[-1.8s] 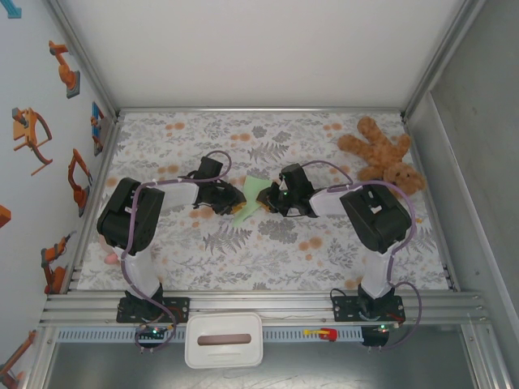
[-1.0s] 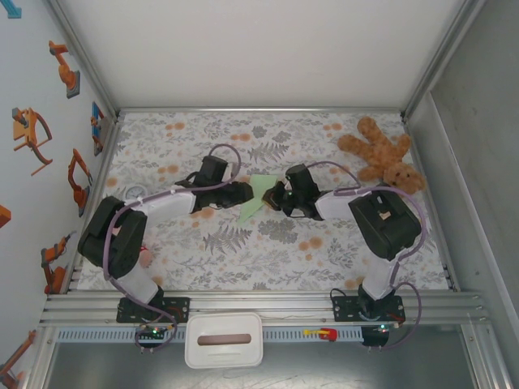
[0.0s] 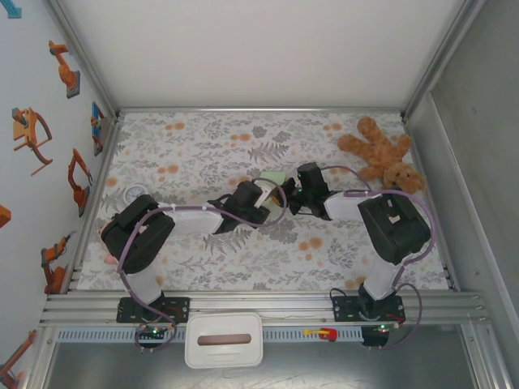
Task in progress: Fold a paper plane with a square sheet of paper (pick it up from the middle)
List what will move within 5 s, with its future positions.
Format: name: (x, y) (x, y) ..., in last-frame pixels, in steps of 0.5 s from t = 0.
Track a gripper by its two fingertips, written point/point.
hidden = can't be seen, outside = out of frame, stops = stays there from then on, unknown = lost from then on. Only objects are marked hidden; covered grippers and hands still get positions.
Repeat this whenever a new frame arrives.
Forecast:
robot's left gripper: (255, 204)/(266, 212) (259, 205)/(265, 211) (260, 211)/(263, 214) (259, 211)/(261, 213) (264, 208)/(265, 208) (266, 211)/(267, 211) (266, 212)/(267, 211) (266, 211)/(268, 211) (265, 211)/(268, 211) (260, 212)/(265, 211) (258, 215)/(263, 215)
robot's right gripper: (271, 195)/(271, 195) (270, 196)/(270, 196) (280, 193)/(287, 204) (290, 191)/(298, 201) (288, 190)/(300, 198) (274, 194)/(287, 199) (271, 197)/(284, 201) stops

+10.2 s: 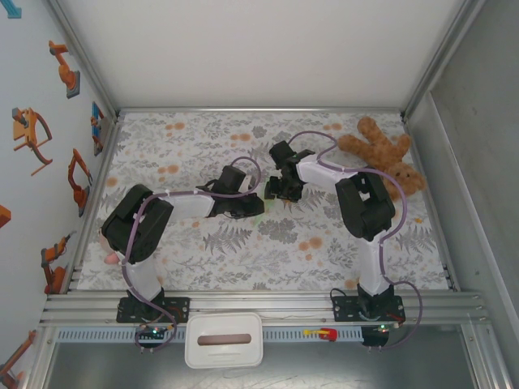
robot's left gripper: (262, 211)/(265, 210) (261, 212)/(263, 211) (260, 212)/(262, 212) (260, 212)/(261, 212) (260, 212)/(261, 212) (260, 212)/(261, 212) (259, 212)/(260, 212) (261, 210)/(263, 209) (262, 214)/(263, 213) (261, 216)/(261, 216) (253, 232)/(254, 232)
robot's right gripper: (271, 202)/(285, 204) (271, 202)/(285, 204) (271, 202)/(285, 204) (271, 201)/(285, 203) (272, 192)/(283, 194) (263, 198)/(265, 199) stops

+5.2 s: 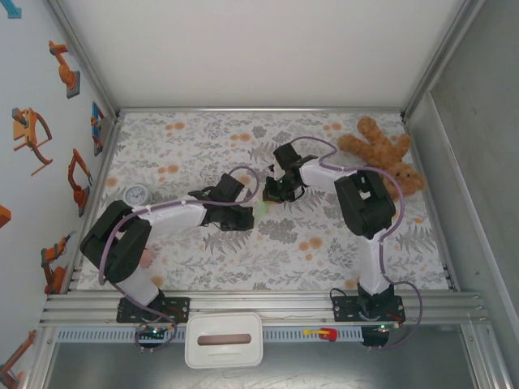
robot's left gripper: (252, 225)/(252, 225) (261, 208)/(261, 208) (260, 210)/(260, 209) (260, 210)/(260, 210) (260, 210)/(260, 209) (268, 199)/(268, 198) stops
robot's right gripper: (265, 201)/(266, 202) (265, 201)/(265, 201) (271, 190)/(273, 191) (271, 186)/(274, 187) (271, 188)/(274, 189) (271, 188)/(274, 189) (274, 184)/(275, 184) (272, 194)/(273, 194) (281, 185)/(281, 185) (297, 171)/(297, 171) (272, 185)/(272, 185)

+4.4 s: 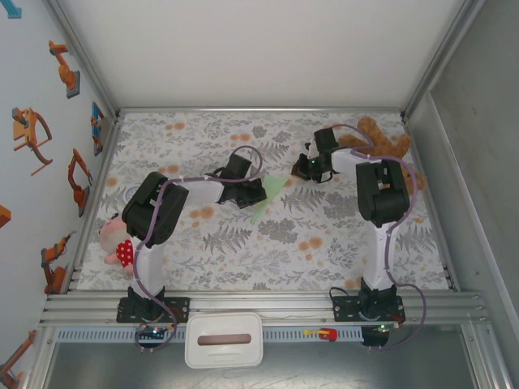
green folded paper: (268, 196) (268, 196) (268, 196) (268, 196) (268, 196) (268, 196) (268, 196) (268, 196) (268, 196) (266, 193) (254, 183)
robot's left gripper: (264, 199)/(265, 199) (264, 199)/(265, 199) (266, 200)/(267, 200) (272, 199)/(273, 199) (259, 216)/(259, 215) (235, 201)/(243, 199) (193, 194)/(217, 186) (188, 194)/(212, 186) (189, 195)/(213, 186) (190, 196)/(213, 186) (188, 204)/(208, 189)
robot's right gripper: (293, 174)/(293, 174) (276, 181)/(277, 181) (273, 189)/(273, 189) (273, 189)/(273, 189) (273, 189)/(273, 189) (273, 176)/(280, 179) (260, 187)/(276, 191) (267, 190)/(279, 195) (271, 193)/(277, 196) (276, 196)/(276, 196) (254, 174)/(254, 174)

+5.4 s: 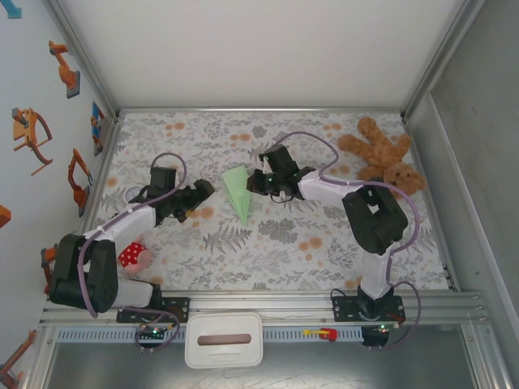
green folded paper: (239, 191) (251, 195) stops
robot's left gripper: (194, 207)/(212, 192) (221, 209)/(233, 200) (235, 196)/(242, 191) (242, 195)/(243, 194) (237, 193)/(237, 193) stops
robot's right gripper: (248, 186)/(248, 186) (263, 193)/(263, 193) (263, 192)/(263, 192) (264, 192)/(264, 192) (271, 191)/(271, 191) (272, 194)/(273, 194) (261, 197)/(270, 198) (249, 203)/(259, 203) (241, 208)/(253, 206) (246, 208)/(255, 207) (251, 207)/(254, 207)

